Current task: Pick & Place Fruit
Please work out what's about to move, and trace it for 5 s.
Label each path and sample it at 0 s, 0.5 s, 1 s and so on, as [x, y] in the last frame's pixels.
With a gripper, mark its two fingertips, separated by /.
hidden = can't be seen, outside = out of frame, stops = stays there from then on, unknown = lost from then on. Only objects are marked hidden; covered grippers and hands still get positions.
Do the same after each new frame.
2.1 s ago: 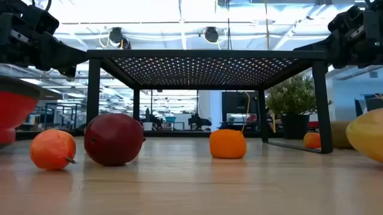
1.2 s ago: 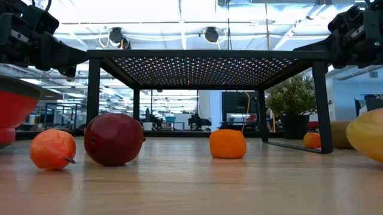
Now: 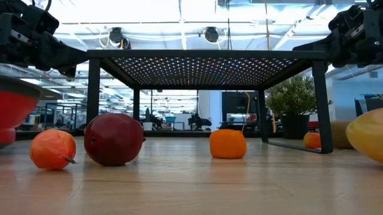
robot's left gripper: [89, 58]/[89, 58] [91, 54]/[91, 54] [91, 20]/[90, 19] [96, 14]/[96, 13] [121, 19]/[121, 18] [128, 45]/[128, 45] [96, 71]/[97, 71] [40, 70]/[40, 70] [30, 67]/[31, 67] [21, 67]/[18, 60] [10, 86]/outside

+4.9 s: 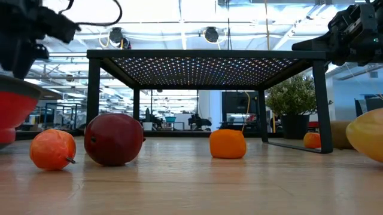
red collapsible bowl: [12, 109] [12, 109] [12, 109] [12, 109] [13, 110] [14, 110] [13, 90] [26, 24] [44, 10] [102, 5] [156, 12]
robot's left gripper: [15, 82]/[3, 73] [8, 92]/outside [13, 92]/[8, 84] [19, 104]/[2, 99] [15, 114]/outside [6, 113]/[5, 112] outside [7, 15]/[7, 15] [21, 1]/[21, 1] outside [127, 15]/[127, 14]

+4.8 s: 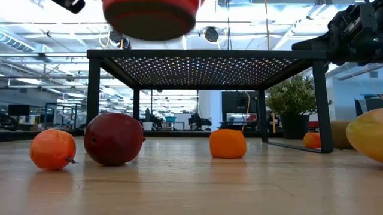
red collapsible bowl: [152, 8] [163, 18] [163, 24] [162, 25] [165, 27] stops
robot's left gripper: [112, 6]/[113, 5] [134, 23]/[135, 23] [128, 36]/[128, 35] [129, 36]/[129, 35] [133, 38]/[134, 38] [133, 40]/[134, 40] [132, 40]/[133, 39] [132, 42]/[134, 40] [129, 43]/[135, 37] [125, 40]/[135, 29] [118, 21]/[126, 12]

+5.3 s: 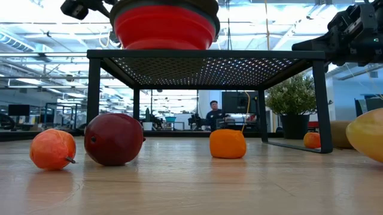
robot's left gripper: [113, 20]/[119, 12] [109, 14]/[109, 13] [113, 6]/[113, 5] [108, 25]/[108, 25] [95, 25]/[95, 25] [87, 34]/[87, 33] [83, 35]/[83, 35] [81, 41]/[81, 40] [81, 40]/[81, 40] [77, 45]/[76, 44] [78, 45]/[78, 44]
robot's right gripper: [290, 53]/[290, 53] [291, 45]/[291, 45] [291, 46]/[291, 46] [291, 41]/[291, 41] [293, 22]/[293, 22] outside outside outside outside outside outside

